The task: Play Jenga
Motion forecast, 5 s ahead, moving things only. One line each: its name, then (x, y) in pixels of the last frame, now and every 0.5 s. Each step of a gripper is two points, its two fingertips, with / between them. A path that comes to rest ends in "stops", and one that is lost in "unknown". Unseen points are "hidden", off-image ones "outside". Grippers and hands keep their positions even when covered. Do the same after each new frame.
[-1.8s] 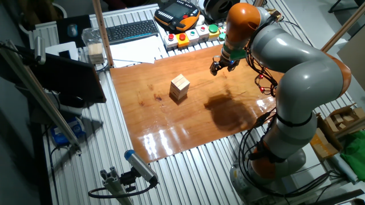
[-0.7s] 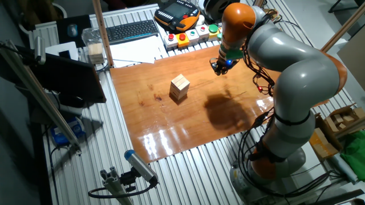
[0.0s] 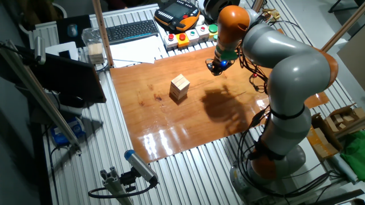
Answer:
black two-finger gripper: (215, 75)/(219, 74) (214, 75)/(218, 74) (213, 74)/(217, 74) (210, 75)/(214, 75) (208, 77)/(211, 77) (204, 79)/(207, 79) (201, 80)/(205, 81) stops

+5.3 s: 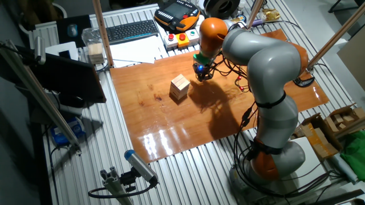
black two-finger gripper: (200, 80)/(204, 81) (197, 79)/(202, 82) (193, 79)/(199, 83) (190, 78)/(196, 84) (188, 78)/(195, 84) (186, 78)/(194, 85) (185, 79)/(193, 86) stops

